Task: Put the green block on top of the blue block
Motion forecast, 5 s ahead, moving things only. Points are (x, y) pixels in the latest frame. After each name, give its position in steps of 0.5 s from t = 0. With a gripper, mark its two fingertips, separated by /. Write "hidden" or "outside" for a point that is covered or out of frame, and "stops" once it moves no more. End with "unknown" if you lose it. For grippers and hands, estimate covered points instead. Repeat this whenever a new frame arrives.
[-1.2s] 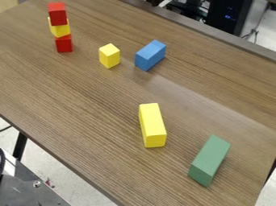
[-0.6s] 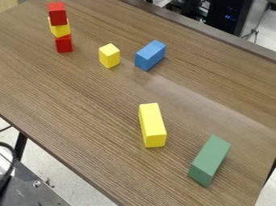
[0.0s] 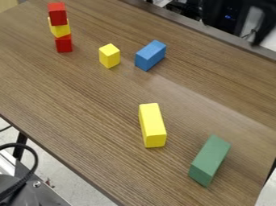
green rectangular block: (210, 161) (210, 161) (210, 161) (210, 161) (210, 161) (210, 161) (212, 159) (218, 153) (223, 124) (219, 65) (190, 37)
black robot gripper: (207, 25)/(254, 45) (235, 78)/(274, 103) (231, 113)/(274, 139) (216, 127)/(257, 154) (206, 138)/(246, 165) (195, 149)/(235, 176) (191, 156)/(228, 181) (197, 155)/(227, 176) (201, 129)/(226, 146) (196, 70)/(220, 85) (168, 39)/(189, 52)

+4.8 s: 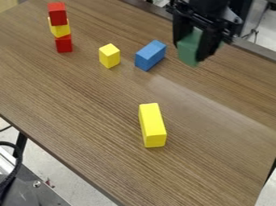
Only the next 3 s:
green rectangular block: (200, 45) (175, 26) (156, 25) (142, 30) (140, 34) (141, 37) (141, 39)
black robot gripper: (177, 47)/(199, 61) (154, 27)/(174, 39) (137, 26)/(156, 37) (123, 31)/(142, 42) (122, 35)/(140, 45) (123, 39)/(141, 48) (124, 41)/(142, 50)

